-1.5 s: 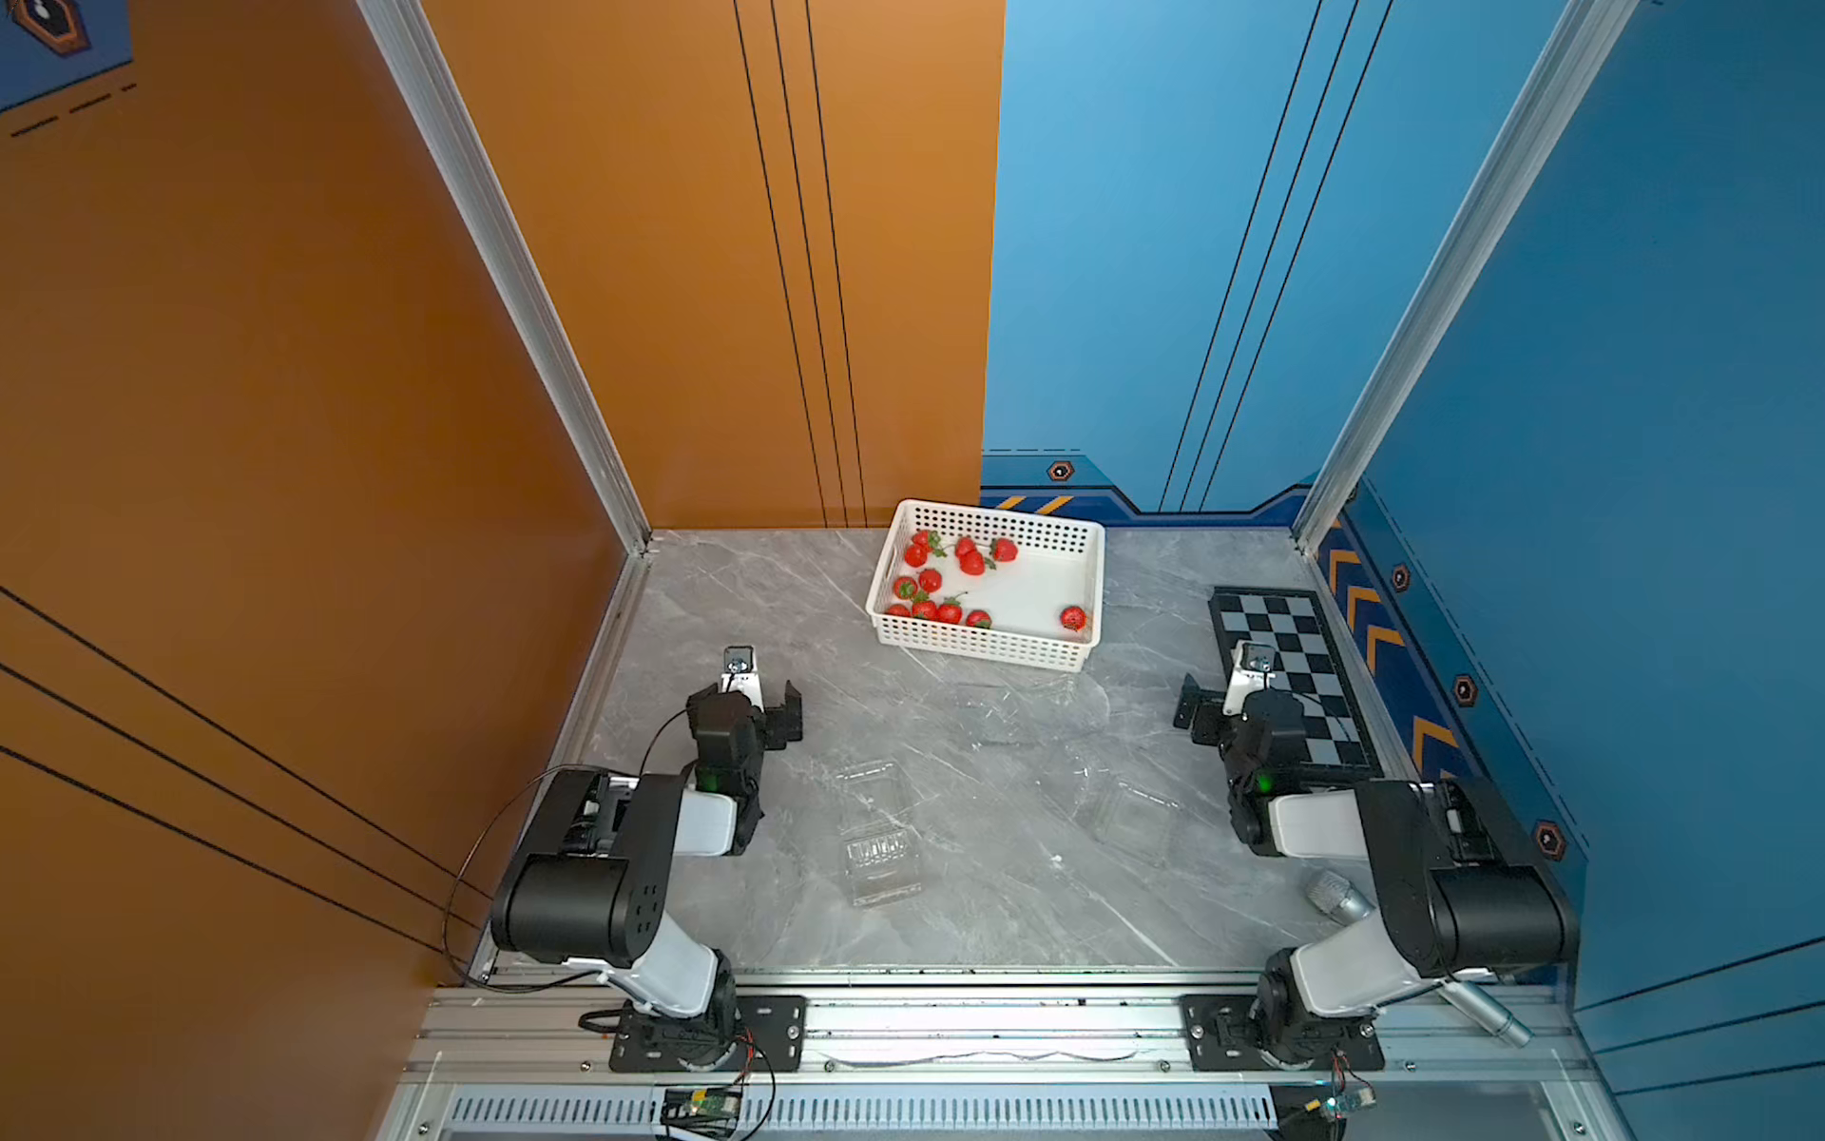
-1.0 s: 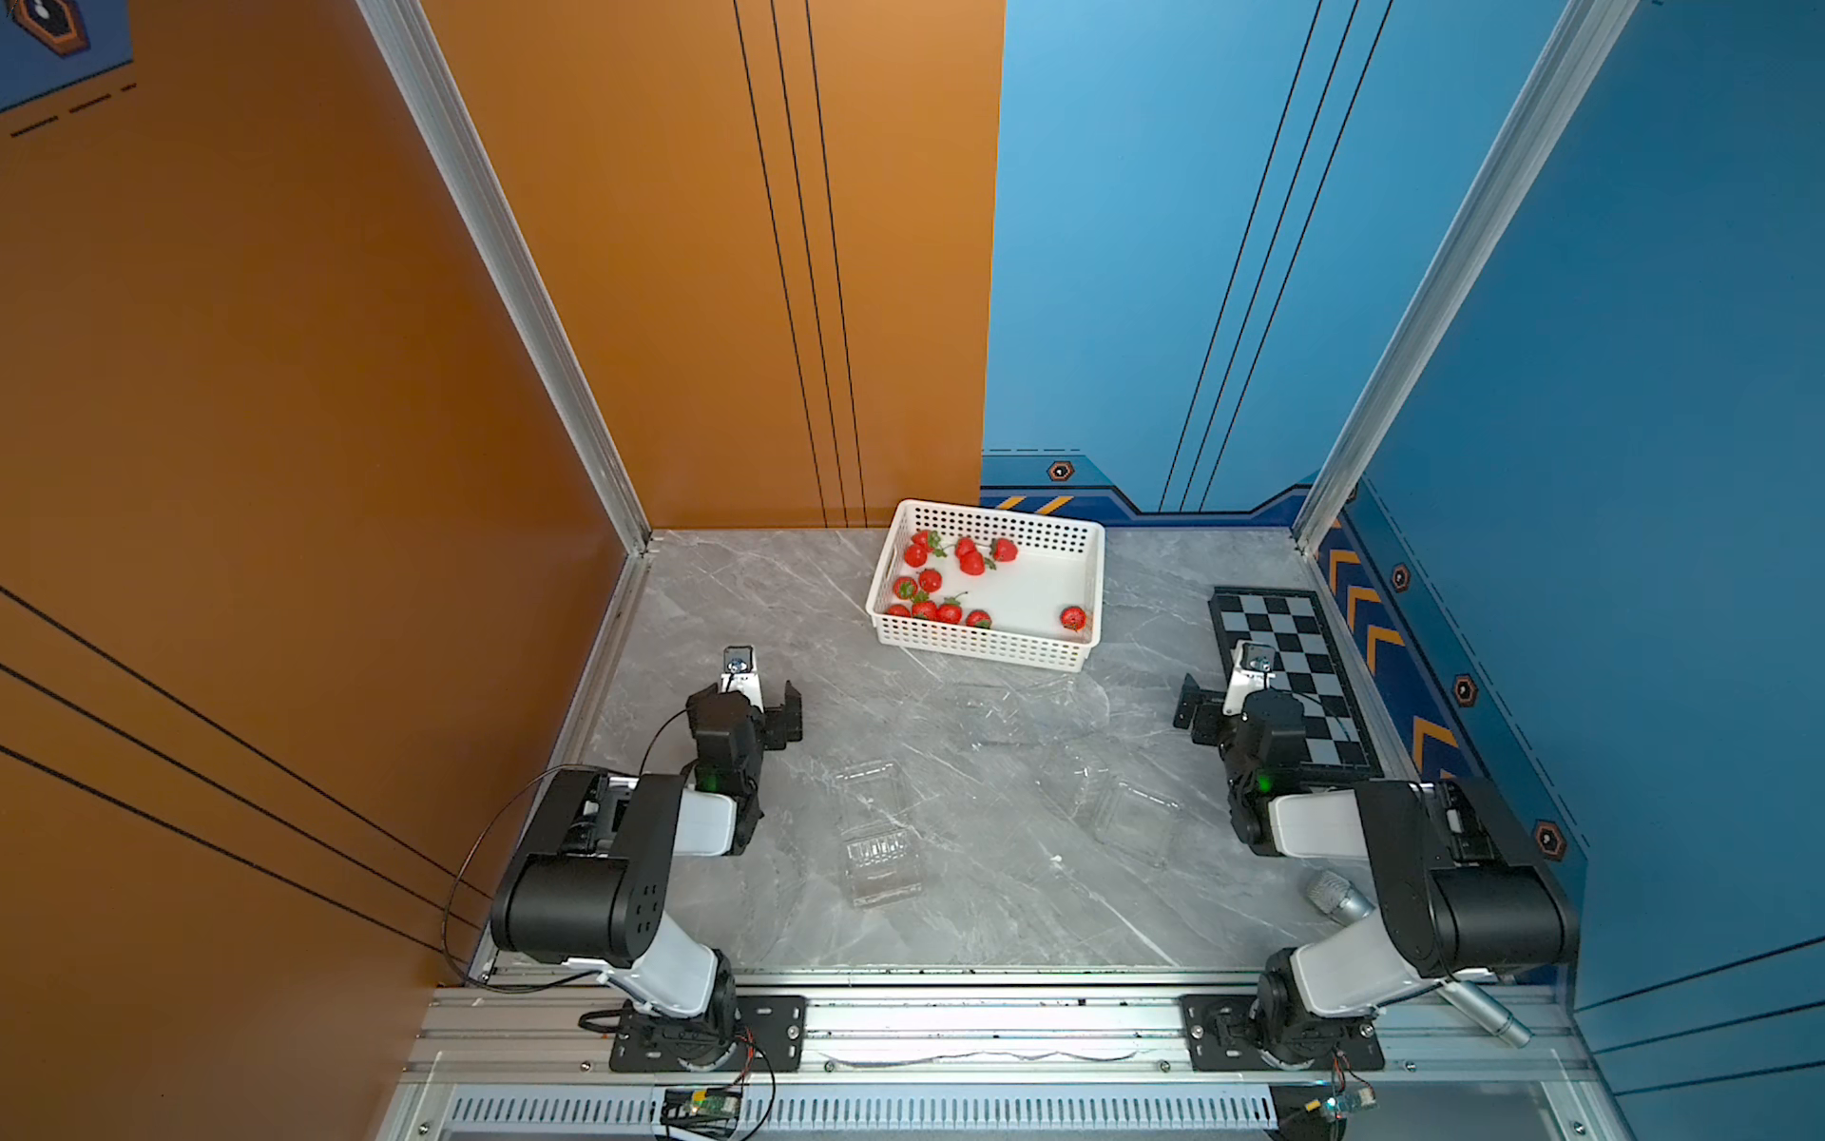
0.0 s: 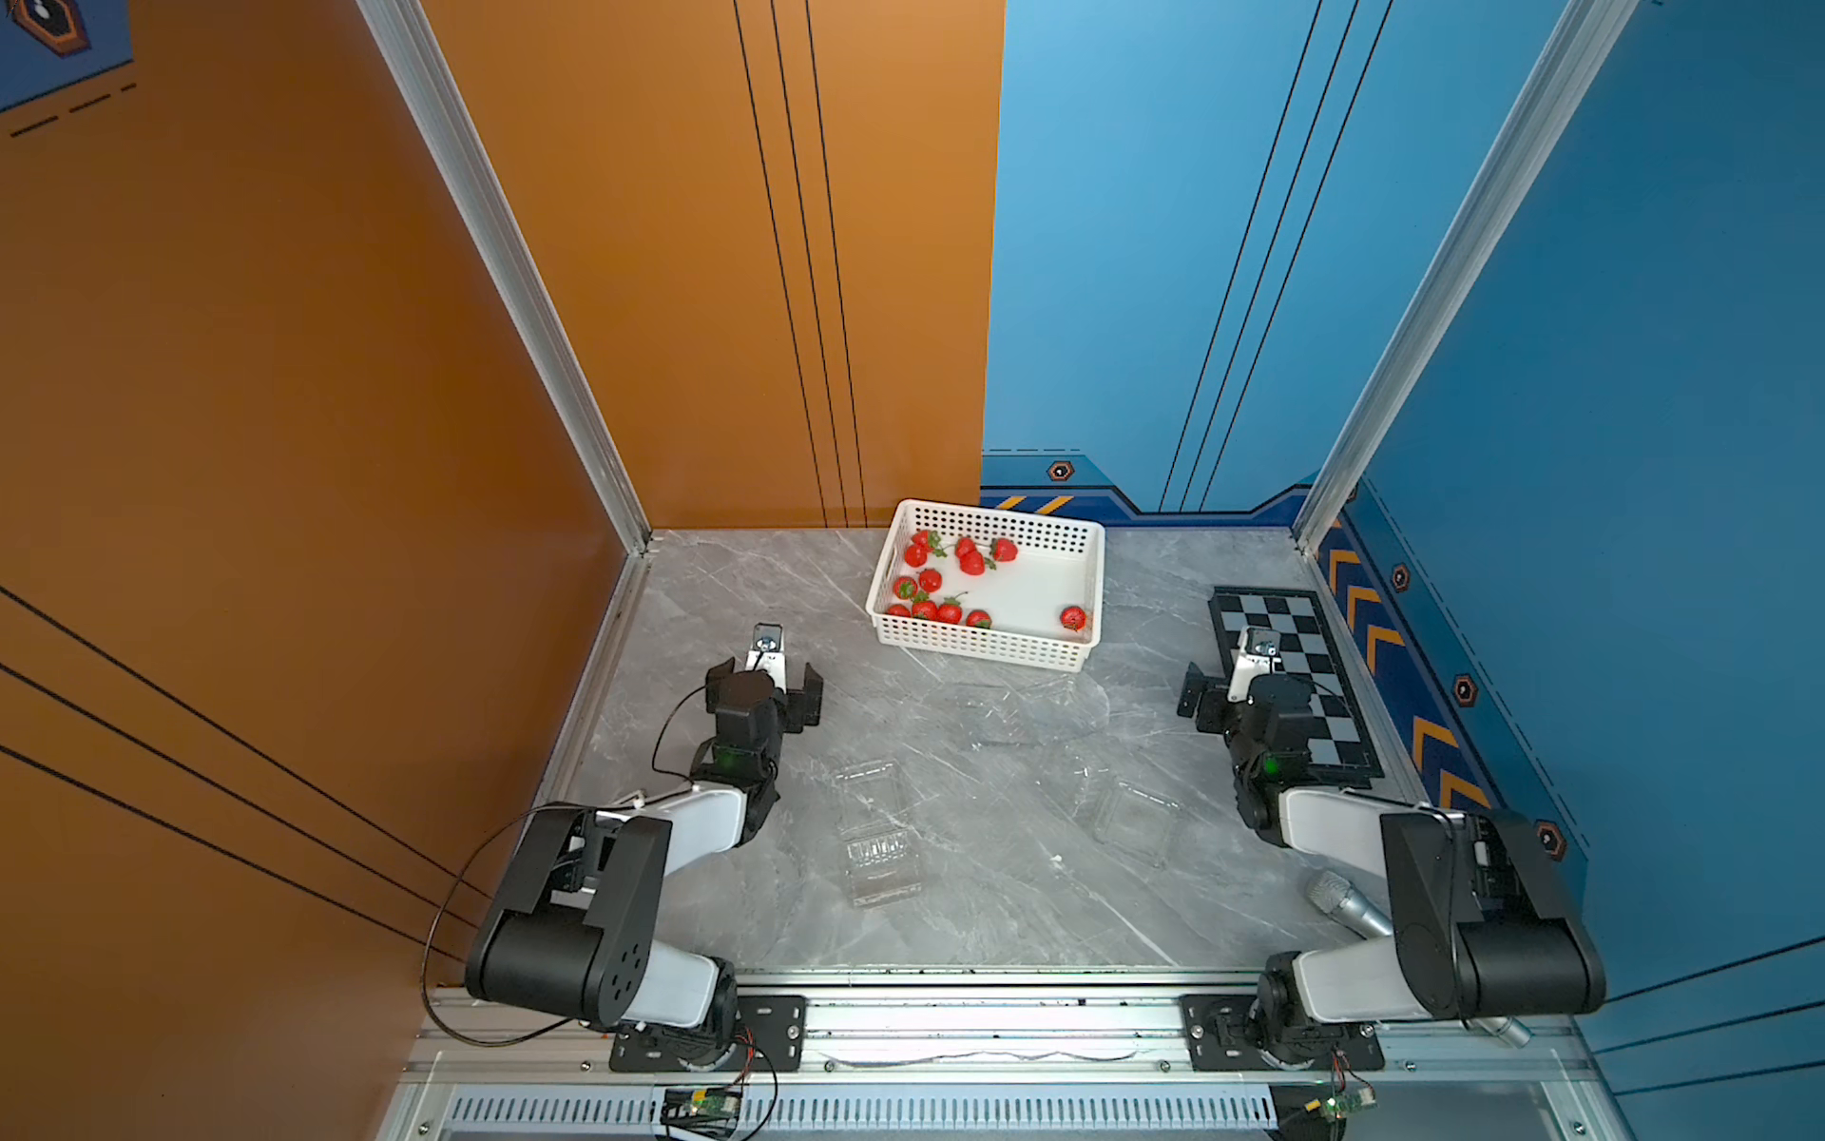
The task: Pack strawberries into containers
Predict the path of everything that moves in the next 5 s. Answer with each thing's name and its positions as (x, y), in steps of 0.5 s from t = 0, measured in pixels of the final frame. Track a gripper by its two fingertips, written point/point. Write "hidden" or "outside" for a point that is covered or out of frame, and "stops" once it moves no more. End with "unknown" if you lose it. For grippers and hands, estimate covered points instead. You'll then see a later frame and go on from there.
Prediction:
white perforated basket: (987, 585) (987, 585) (987, 585) (987, 585) (987, 585) (986, 585) (984, 585) (940, 592) (882, 616) (853, 633) (853, 633)
red strawberry: (1072, 616) (1072, 616) (1072, 616) (1072, 616) (1072, 616) (1071, 617) (1067, 619) (1023, 612) (962, 617) (935, 622) (935, 622)
red strawberry: (1004, 551) (1004, 551) (1004, 551) (1004, 551) (1004, 551) (1003, 551) (1001, 551) (948, 557) (878, 578) (844, 590) (844, 590)
red strawberry: (972, 565) (972, 565) (972, 565) (972, 565) (972, 565) (972, 565) (970, 565) (917, 572) (847, 599) (813, 619) (813, 619)
red strawberry: (964, 548) (964, 548) (964, 548) (964, 548) (964, 548) (963, 548) (961, 548) (906, 557) (832, 588) (796, 605) (796, 605)
red strawberry: (978, 619) (978, 619) (978, 619) (978, 619) (978, 619) (977, 619) (973, 619) (934, 626) (880, 653) (856, 670) (856, 670)
red strawberry: (950, 610) (950, 610) (950, 610) (950, 610) (950, 610) (948, 610) (945, 610) (905, 622) (851, 651) (824, 673) (824, 673)
red strawberry: (930, 579) (930, 579) (930, 579) (930, 579) (930, 579) (929, 579) (927, 579) (881, 593) (818, 626) (784, 650) (784, 650)
red strawberry: (924, 608) (924, 608) (924, 608) (924, 608) (924, 608) (923, 608) (921, 608) (880, 621) (826, 660) (801, 685) (801, 685)
robot's left gripper: (738, 662)/(807, 669) (743, 620)/(816, 623) (787, 656)/(857, 655) (826, 622)/(887, 617) (840, 598)/(894, 590) (861, 587)/(900, 581) (868, 596)/(884, 593) (831, 628)/(839, 626) (766, 682)/(774, 679) (720, 716)/(762, 693) (685, 635)/(737, 616)
robot's right gripper: (1192, 667)/(1264, 675) (1167, 630)/(1239, 634) (1120, 630)/(1187, 636) (1096, 614)/(1153, 626) (1087, 600)/(1134, 615) (1078, 602)/(1123, 616) (1064, 615)/(1094, 622) (1036, 604)/(1058, 608) (955, 608)/(976, 605) (920, 611)/(965, 599) (944, 567)/(999, 555)

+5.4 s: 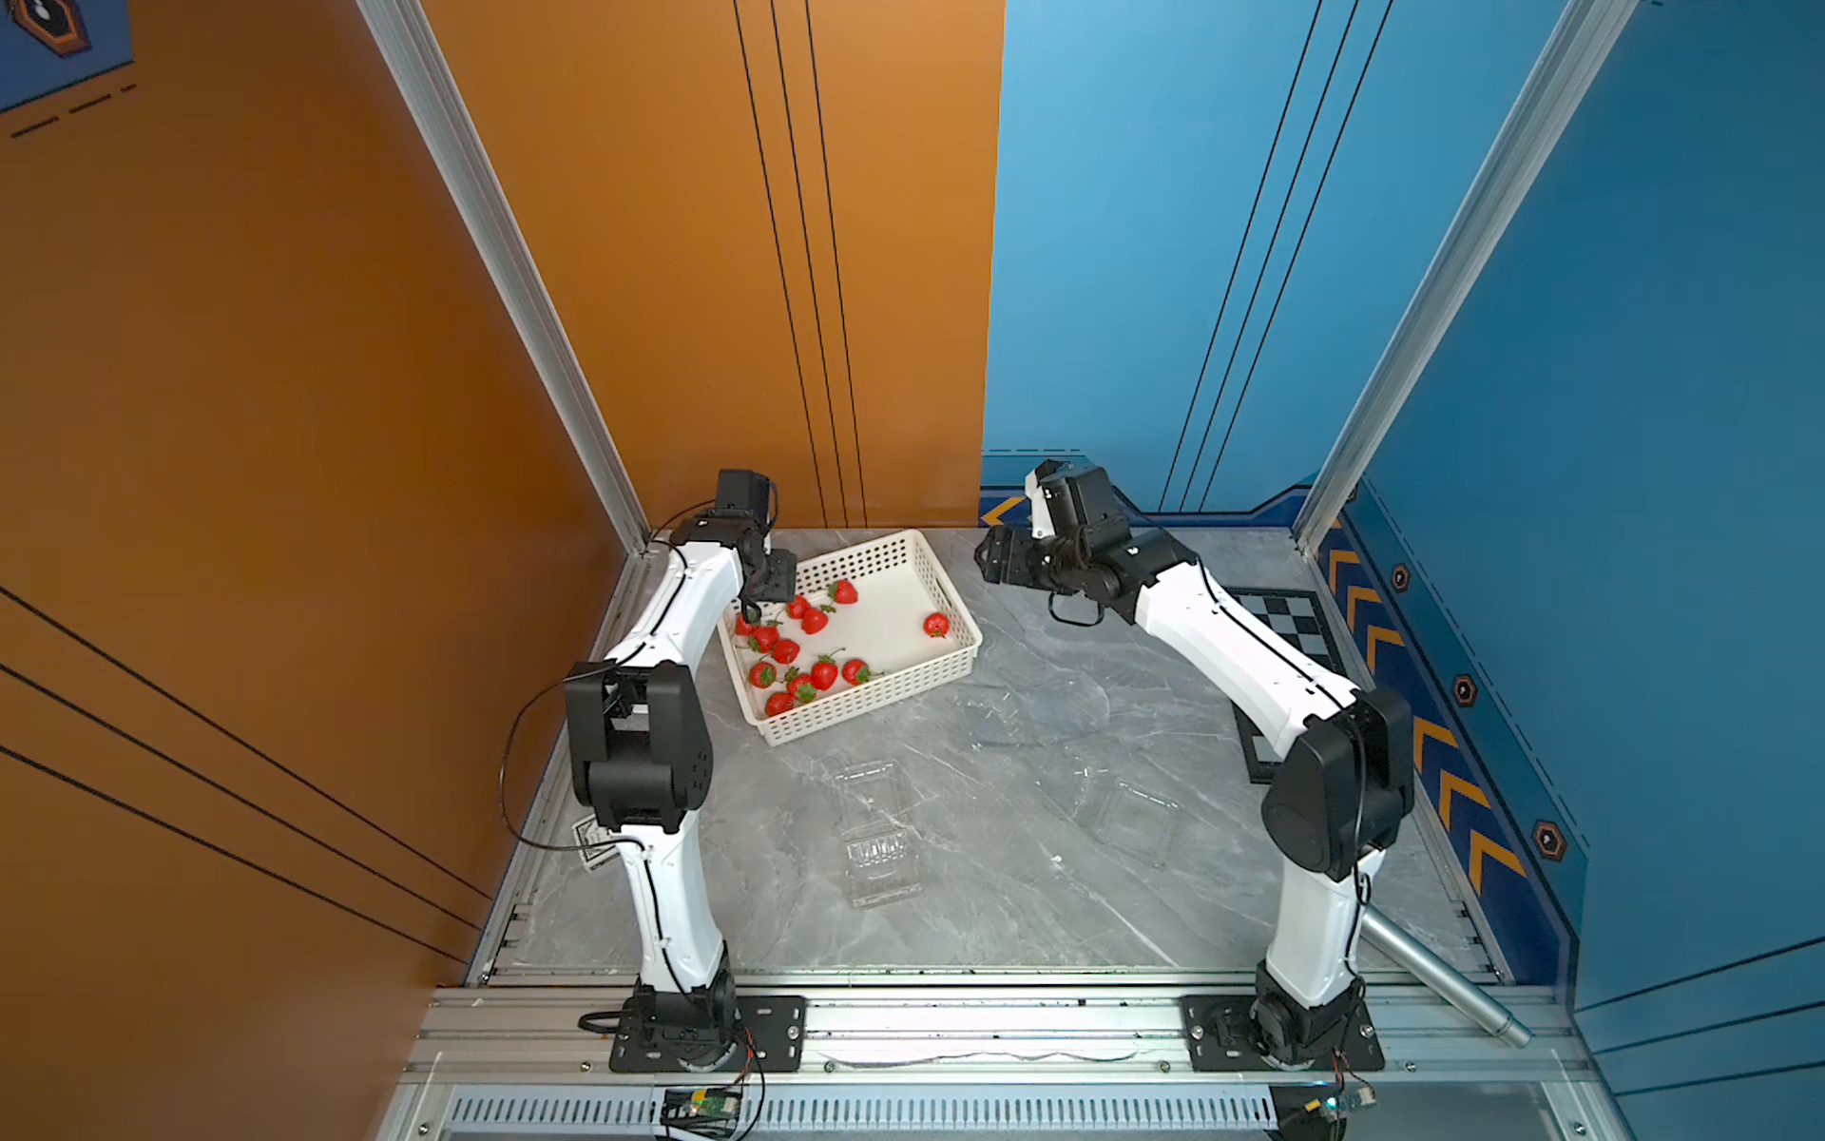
white perforated basket: (853, 633) (853, 633) (853, 633) (851, 630) (843, 614) (837, 607) (829, 614) (814, 624) (799, 633) (783, 649) (764, 675)
red strawberry: (935, 622) (935, 622) (935, 622) (932, 615) (914, 580) (899, 560) (884, 564) (863, 569) (842, 573) (824, 585) (810, 607)
red strawberry: (844, 590) (844, 590) (844, 590) (840, 589) (817, 583) (802, 584) (790, 596) (770, 609) (751, 622) (732, 640) (715, 663)
red strawberry: (813, 619) (813, 619) (813, 619) (812, 618) (807, 615) (803, 618) (796, 630) (781, 643) (767, 657) (751, 676) (731, 703)
red strawberry: (796, 605) (796, 605) (796, 605) (794, 606) (784, 610) (777, 619) (770, 634) (756, 650) (741, 666) (725, 686) (704, 712)
red strawberry: (856, 670) (856, 670) (856, 670) (857, 666) (867, 642) (868, 636) (858, 648) (851, 650) (843, 652) (832, 664) (815, 690)
red strawberry: (824, 673) (824, 673) (824, 673) (828, 670) (845, 652) (856, 649) (852, 660) (842, 664) (833, 668) (820, 682) (802, 710)
red strawberry: (784, 650) (784, 650) (784, 650) (789, 649) (815, 645) (831, 644) (828, 652) (817, 662) (805, 673) (791, 690) (771, 717)
red strawberry: (801, 685) (801, 685) (801, 685) (806, 682) (832, 671) (849, 669) (849, 678) (839, 684) (830, 690) (817, 705) (801, 735)
robot's left gripper: (731, 582)/(780, 584) (732, 552)/(778, 561) (742, 563)/(787, 571) (752, 570)/(789, 578) (744, 591)/(763, 593) (738, 623)/(755, 624) (733, 645)/(747, 646) (719, 673)/(731, 672) (700, 699)/(712, 698) (679, 723)/(692, 721) (644, 752)/(665, 746)
robot's right gripper: (975, 554)/(1026, 562) (929, 648)/(974, 653) (915, 675)/(959, 680) (893, 706)/(934, 711) (871, 691)/(911, 700) (864, 633)/(903, 642) (879, 641)/(922, 639) (898, 651)/(941, 648) (862, 684)/(903, 680) (824, 721)/(866, 714) (799, 767)/(840, 757)

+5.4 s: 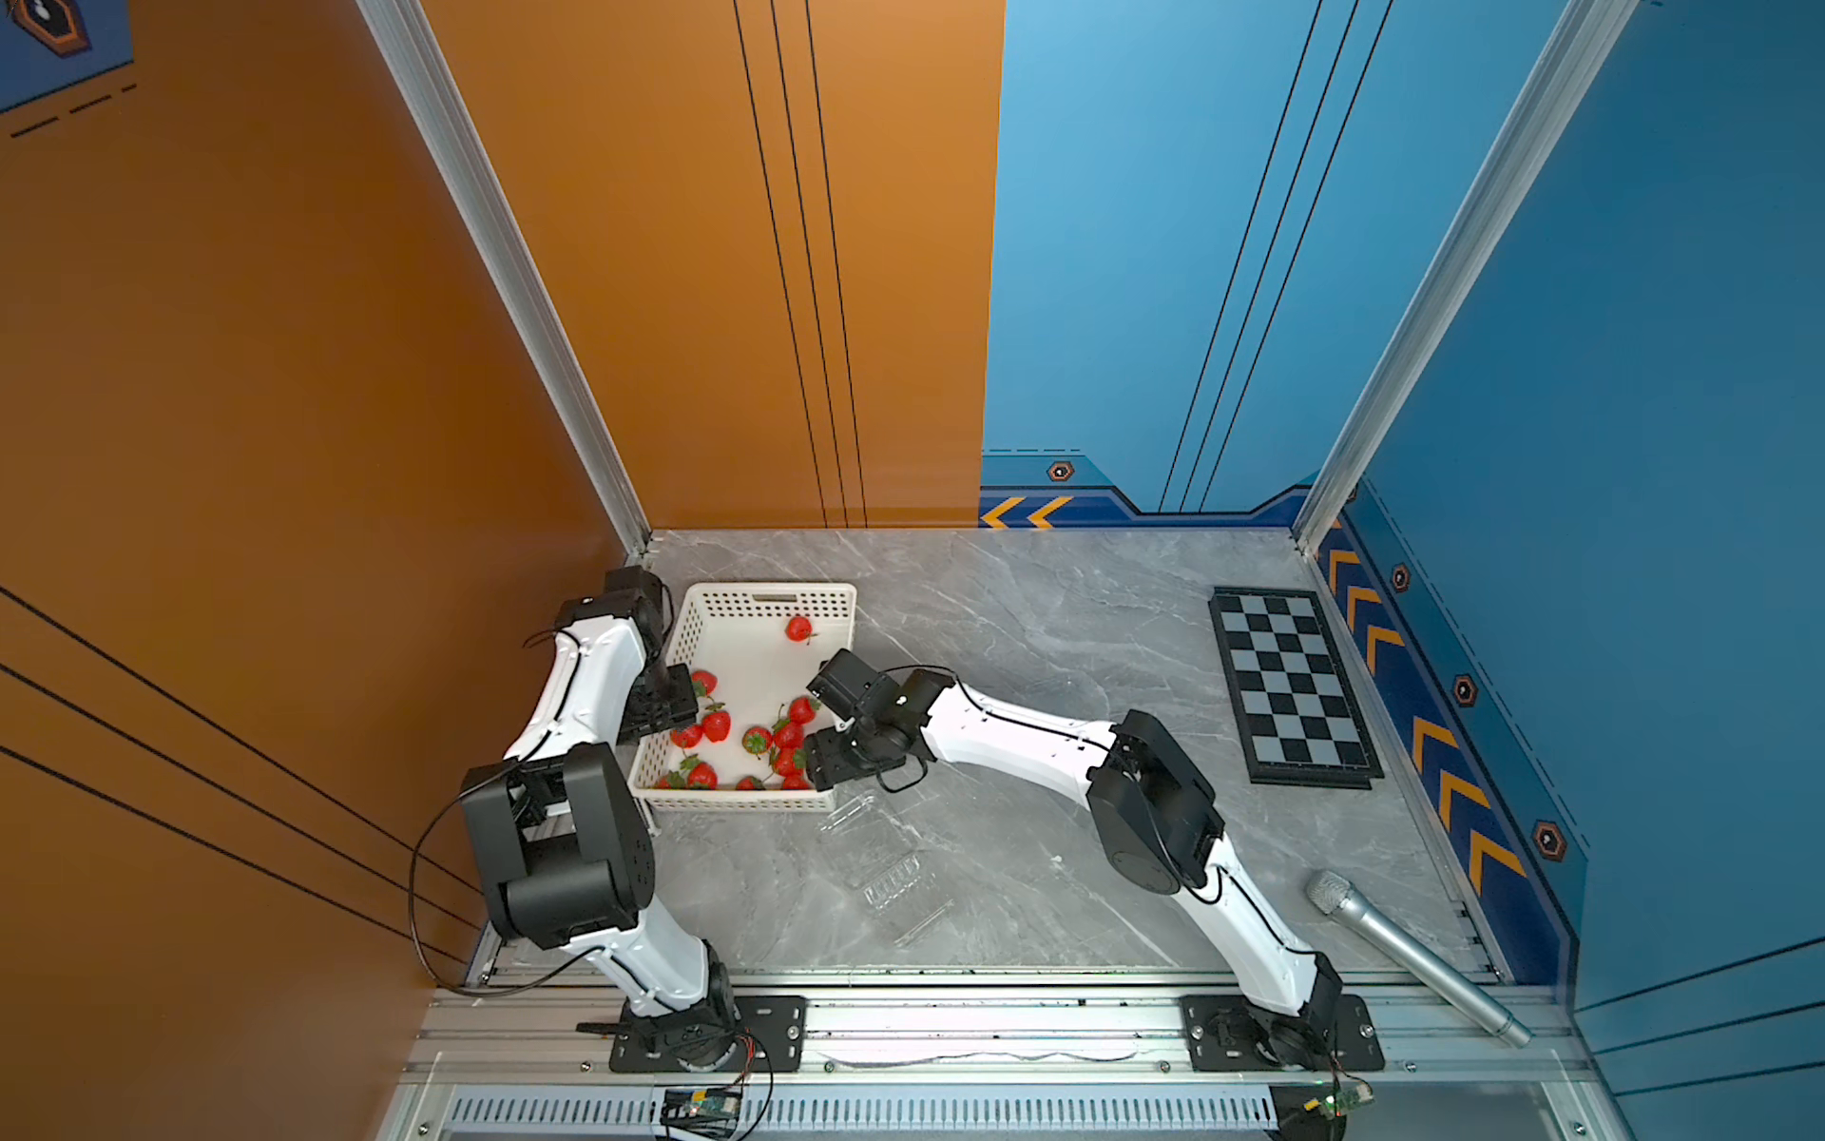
clear clamshell container: (887, 867) (887, 867) (887, 867) (887, 867) (893, 870) (915, 849) (941, 809) stops
robot's left gripper: (641, 740)/(678, 729) (702, 720)/(746, 713) (742, 744)/(787, 739) (746, 740)/(791, 734) (746, 743)/(791, 737) (747, 743)/(792, 737) (750, 748)/(794, 742) (778, 706)/(817, 704) stops
robot's right gripper: (809, 771)/(857, 757) (853, 733)/(902, 719) (916, 838)/(958, 820) (930, 890)/(969, 870) (955, 902)/(981, 889) (973, 886)/(991, 878) (991, 847)/(1006, 842) (991, 837)/(1006, 833) stops

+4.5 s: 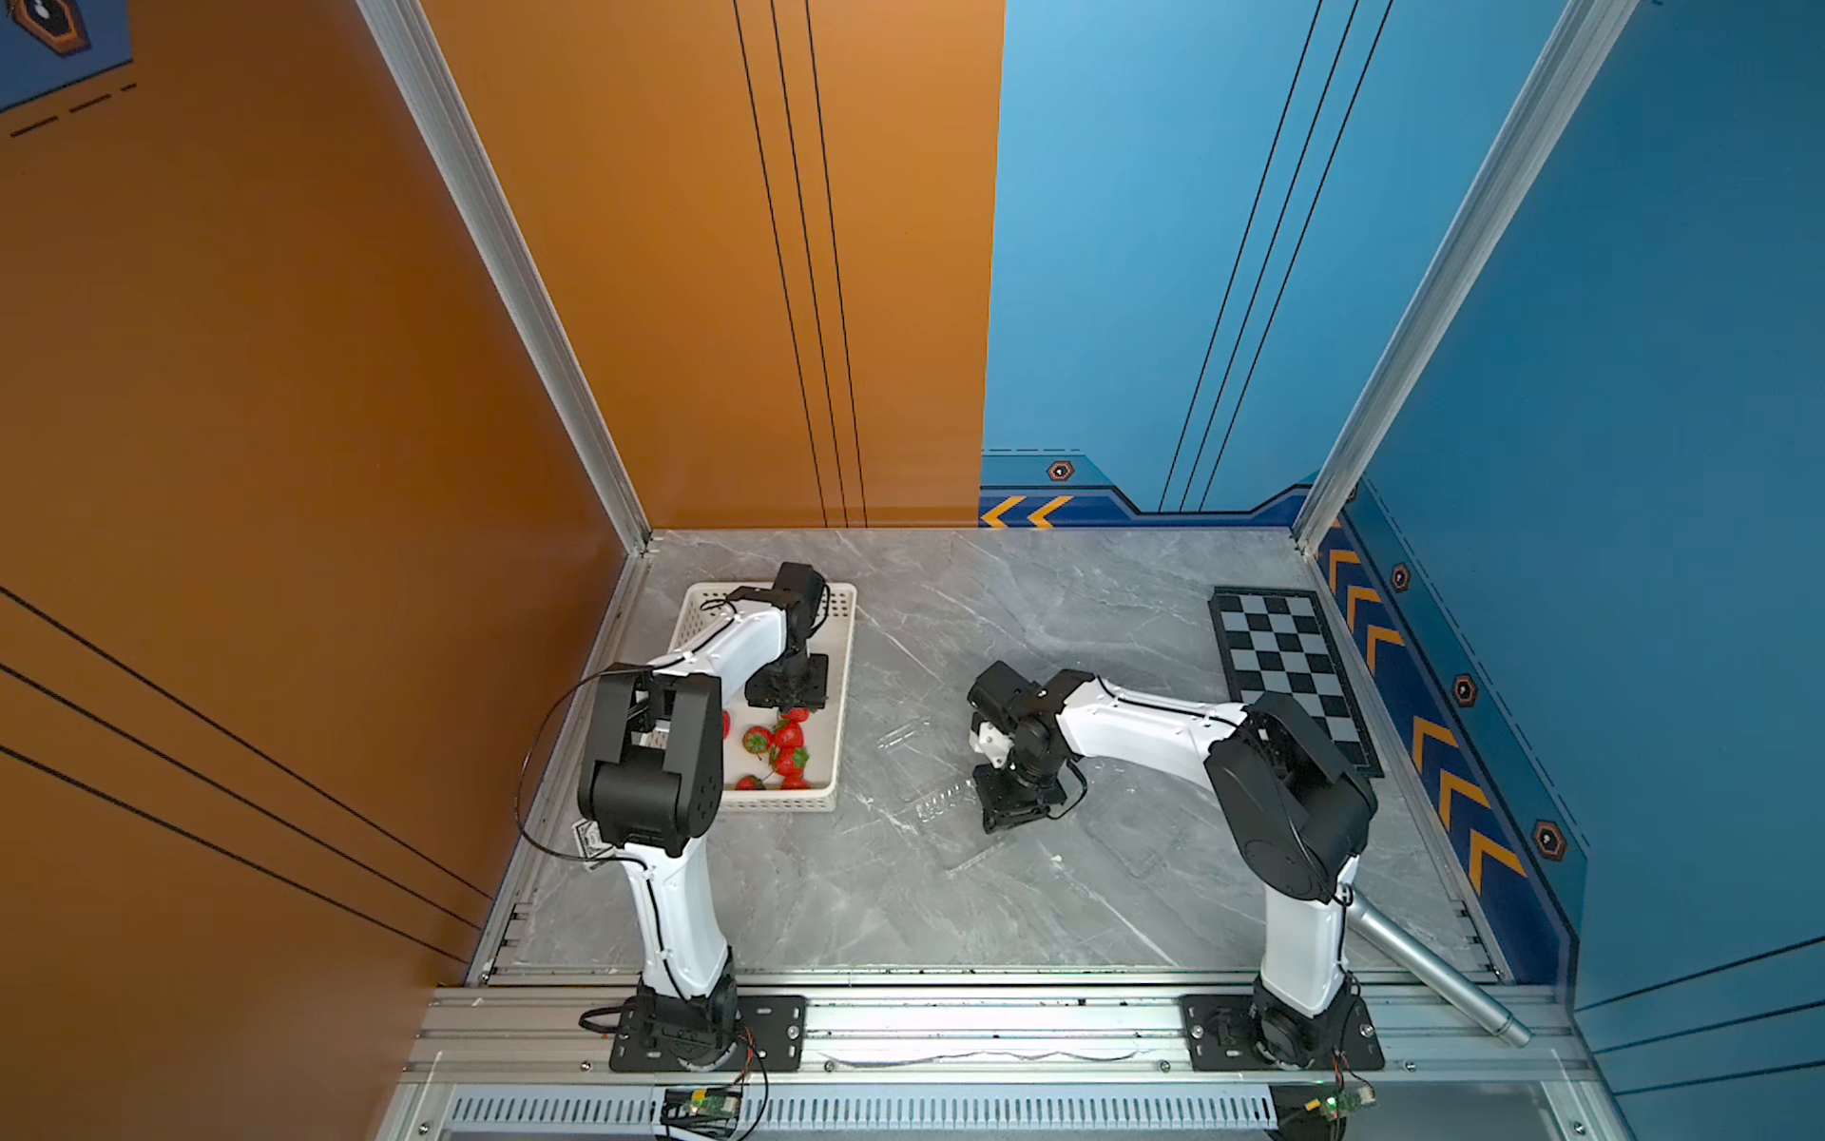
robot's left gripper: (776, 704)/(813, 705) (781, 711)/(816, 713) (788, 713)/(812, 714) (793, 708)/(817, 709) (788, 677)/(813, 676) (858, 718)/(885, 722) (918, 801)/(945, 810) (927, 814)/(953, 822) (930, 821)/(966, 833) (928, 814)/(967, 827) (929, 801)/(969, 813)
robot's right gripper: (987, 829)/(1003, 826) (984, 826)/(1000, 823) (984, 826)/(1000, 824) (982, 824)/(997, 821) (978, 824)/(996, 820) (967, 823)/(996, 818) (960, 820)/(998, 815) (987, 819)/(1029, 815) (1000, 824)/(1043, 820) (998, 815)/(1042, 811) (997, 807)/(1041, 803)

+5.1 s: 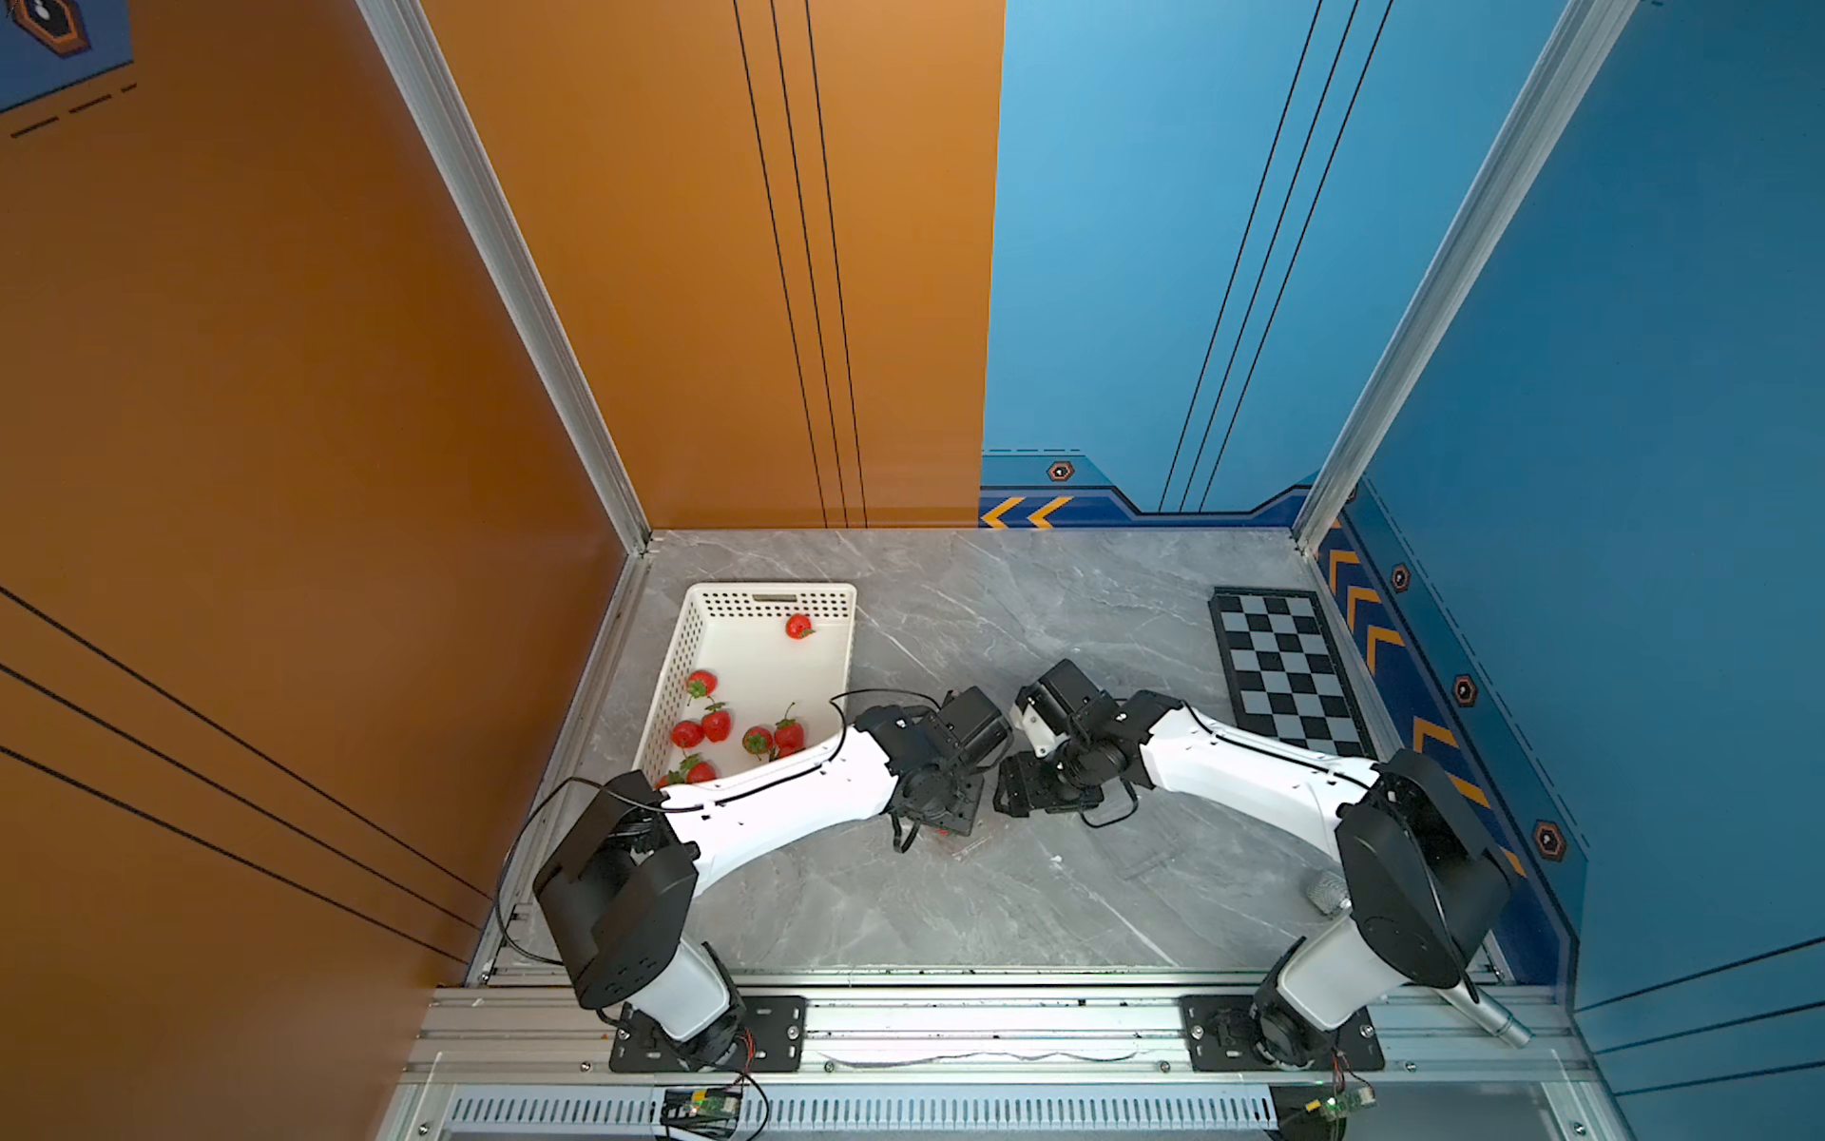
robot's left gripper: (923, 798)/(964, 810) (791, 732)/(838, 726) (778, 719)/(821, 713) (777, 722)/(818, 716) (778, 733)/(817, 727) (781, 738)/(817, 732) (789, 735)/(816, 731) (802, 731)/(829, 727) (888, 742)/(917, 745) (911, 770)/(940, 774) (960, 814)/(990, 823)

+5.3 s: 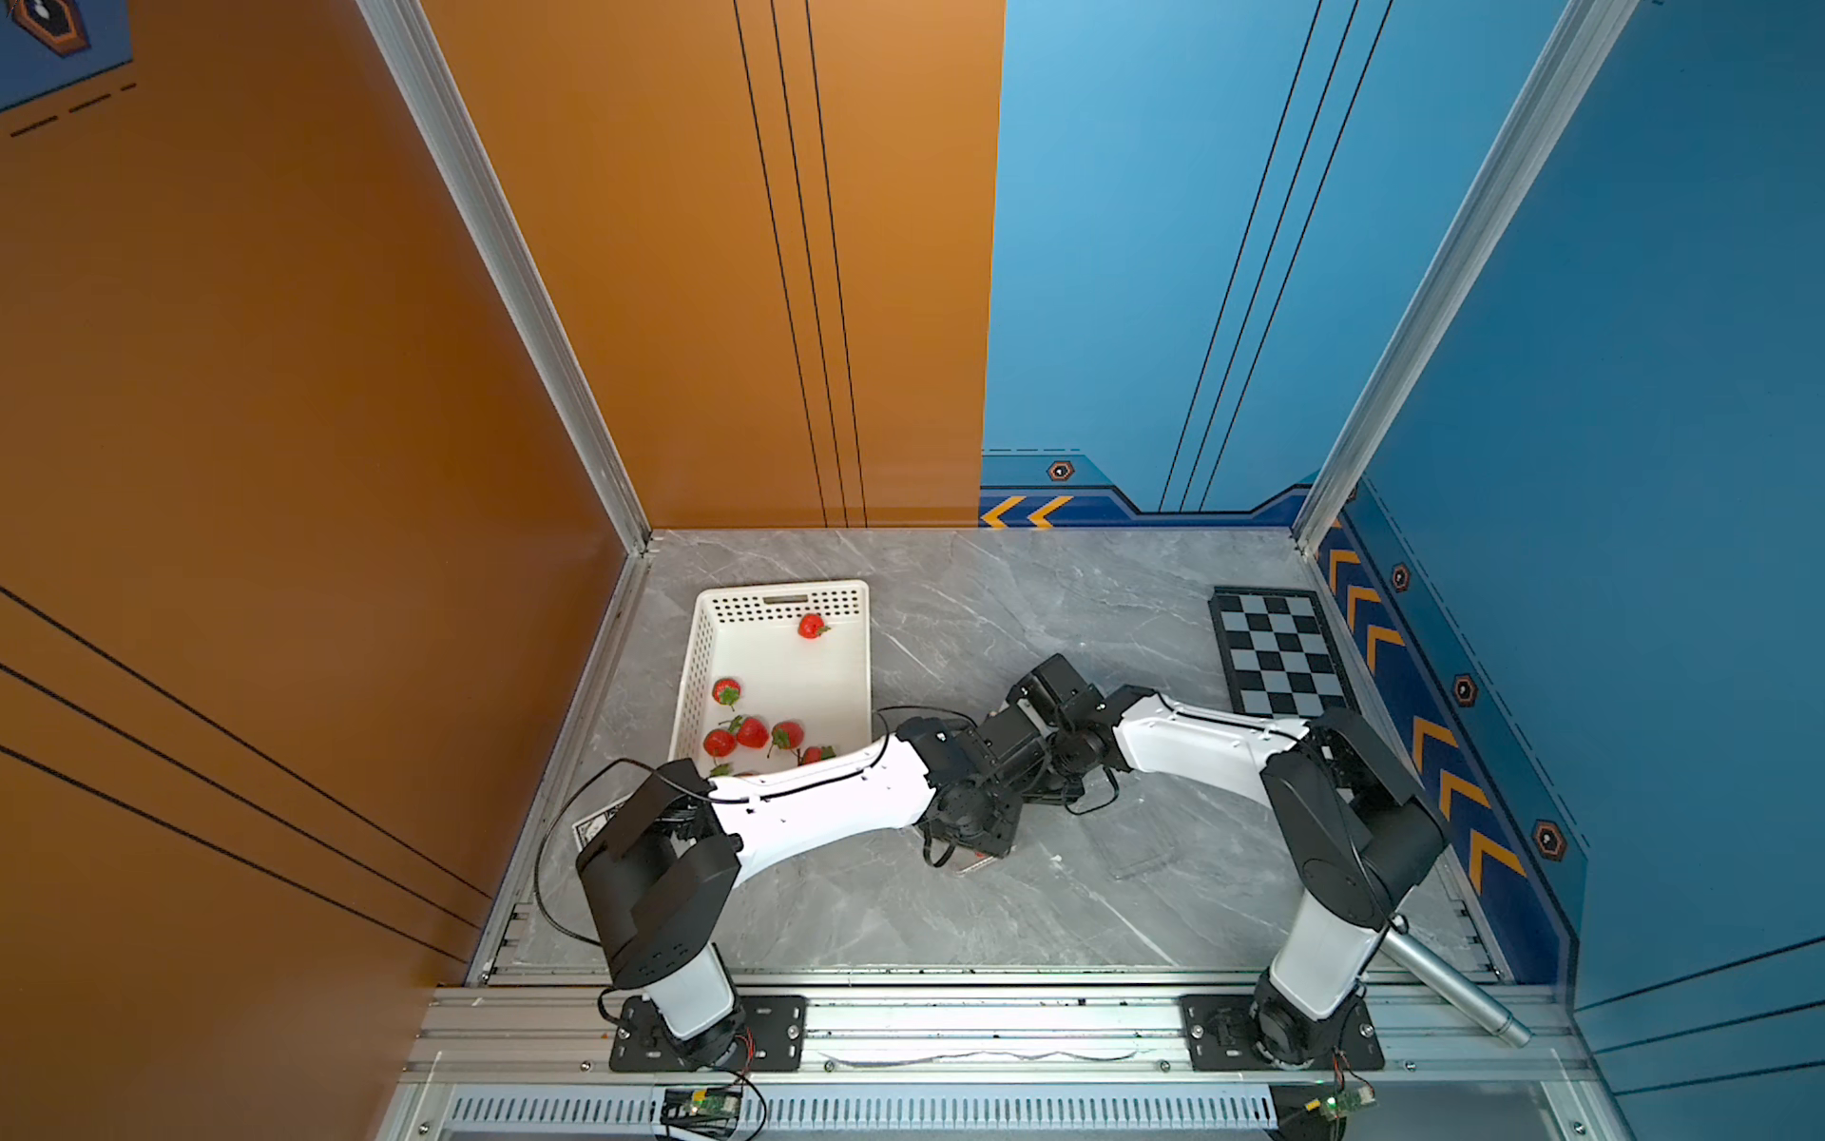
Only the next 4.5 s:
robot's left gripper: (973, 832)/(1003, 841) (986, 823)/(1016, 831) (991, 820)/(1020, 828) (950, 849)/(979, 857) (946, 853)/(976, 861) (937, 845)/(981, 856) (928, 828)/(976, 840) (825, 744)/(874, 737) (746, 741)/(792, 725) (765, 738)/(803, 723)
robot's right gripper: (985, 798)/(1022, 799) (988, 792)/(1026, 795) (991, 790)/(1030, 794) (996, 778)/(1038, 786) (996, 778)/(1038, 785) (995, 776)/(1037, 785) (1008, 776)/(1052, 784) (948, 730)/(989, 729) (878, 736)/(919, 727) (863, 736)/(902, 726)

